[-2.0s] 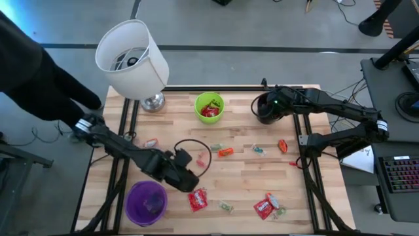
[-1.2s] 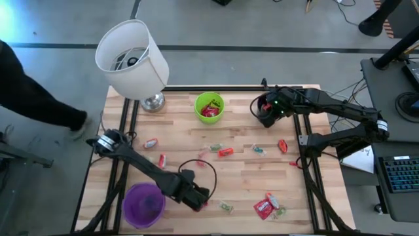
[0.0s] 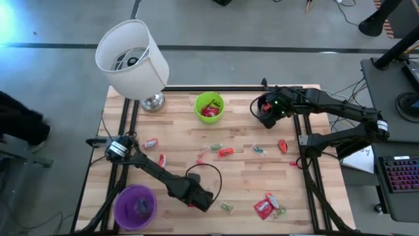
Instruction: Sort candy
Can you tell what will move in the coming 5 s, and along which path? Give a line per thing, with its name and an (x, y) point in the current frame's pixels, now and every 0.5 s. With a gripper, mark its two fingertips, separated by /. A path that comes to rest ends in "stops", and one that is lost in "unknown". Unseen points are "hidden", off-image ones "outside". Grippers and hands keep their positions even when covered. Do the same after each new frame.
red candy packet: (196, 199) (197, 187) hidden hidden hidden hidden hidden hidden hidden hidden hidden
robot's left gripper: (194, 196)/(194, 197) (195, 183)/(195, 183) (196, 142)/(196, 142) (199, 108)/(199, 108) (206, 95)/(206, 96) (203, 92)/(206, 95) (204, 100)/(207, 103) (204, 111)/(206, 115) stops
robot's right gripper: (267, 112)/(270, 109) (267, 112)/(270, 109) (266, 112)/(269, 108) (266, 112)/(269, 108) (266, 112)/(269, 108) (266, 112)/(269, 108) (257, 120)/(258, 116) (247, 124)/(247, 121) (235, 145)/(234, 141) (229, 150)/(228, 146) (230, 156)/(229, 152)

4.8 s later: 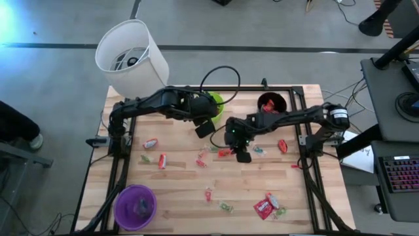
robot's right gripper: (231, 153)/(230, 150) (229, 153)/(229, 149) (233, 153)/(233, 150) (229, 148)/(228, 145) (225, 147)/(225, 144) (225, 144)/(225, 141) (224, 144)/(223, 140) (225, 144)/(225, 139) (226, 148)/(226, 143) (225, 154)/(224, 149) (226, 152)/(226, 149)

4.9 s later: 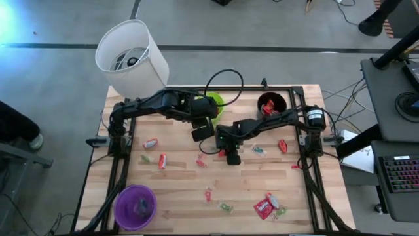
orange wrapped candy: (225, 152) (230, 146) (235, 141) hidden (270, 111) stops
robot's left gripper: (202, 113)/(204, 118) (202, 114)/(204, 118) (203, 117)/(204, 121) (203, 117)/(204, 121) (203, 117)/(204, 121) (203, 117)/(204, 121) (203, 119)/(204, 125) (183, 122)/(187, 129) (158, 136)/(164, 141) (153, 149)/(159, 152) (158, 156)/(165, 158)
robot's right gripper: (226, 153)/(225, 149) (230, 150)/(230, 150) (241, 130)/(241, 130) (259, 106)/(259, 105) (269, 100)/(270, 99) (269, 100)/(273, 95) (266, 100)/(270, 96) (266, 100)/(270, 96) (263, 104)/(267, 101) (264, 105)/(268, 101) (266, 106)/(270, 103)

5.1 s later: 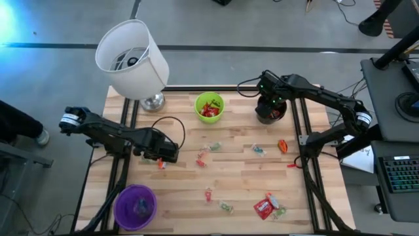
orange and white wrapped candy: (162, 161) (162, 161) (161, 161) (160, 161) hidden (196, 133) (201, 133) (206, 128) (211, 120) (213, 115) (213, 113)
robot's left gripper: (157, 157)/(164, 158) (158, 161)/(165, 161) (157, 164)/(164, 164) (160, 164)/(162, 165) (179, 156)/(180, 157) (194, 140)/(195, 141) (199, 141)/(200, 142) (206, 133)/(207, 134) (207, 126)/(208, 127) (214, 119)/(215, 120) (214, 118)/(215, 119)
robot's right gripper: (266, 106)/(270, 103) (266, 106)/(270, 103) (263, 103)/(267, 100) (261, 99)/(265, 96) (255, 111)/(257, 108) (251, 116)/(253, 114) (251, 116)/(253, 114) (247, 116)/(247, 114) (230, 116)/(229, 112) (222, 119)/(220, 114) (215, 117)/(214, 112)

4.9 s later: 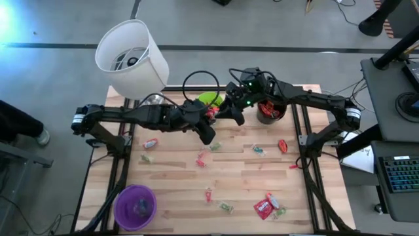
orange and white wrapped candy: (213, 113) (214, 111) (214, 109) (227, 109) (249, 109) (267, 110) (269, 111) stops
robot's left gripper: (214, 118)/(215, 120) (214, 115)/(215, 117) (213, 114)/(214, 116) (207, 117)/(209, 120) (198, 119)/(199, 124) (195, 120)/(197, 125) (195, 120)/(197, 124) (194, 118)/(197, 123) (200, 123)/(202, 130) (212, 134)/(212, 141) (213, 138)/(214, 145)
robot's right gripper: (215, 117)/(214, 112) (212, 115)/(212, 111) (212, 113)/(212, 112) (215, 114)/(215, 114) (239, 106)/(239, 105) (263, 100)/(263, 99) (270, 100)/(272, 99) (269, 101)/(273, 98) (267, 105)/(271, 101) stops

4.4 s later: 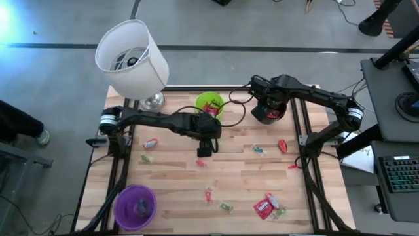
robot's left gripper: (211, 133)/(211, 140) (214, 137)/(214, 144) (215, 140)/(216, 146) (216, 141)/(216, 148) (215, 145)/(215, 146) (214, 144)/(214, 144) (200, 148)/(200, 148) (189, 149)/(189, 149) (165, 165)/(165, 165) (146, 188)/(146, 188) (131, 201)/(131, 201)

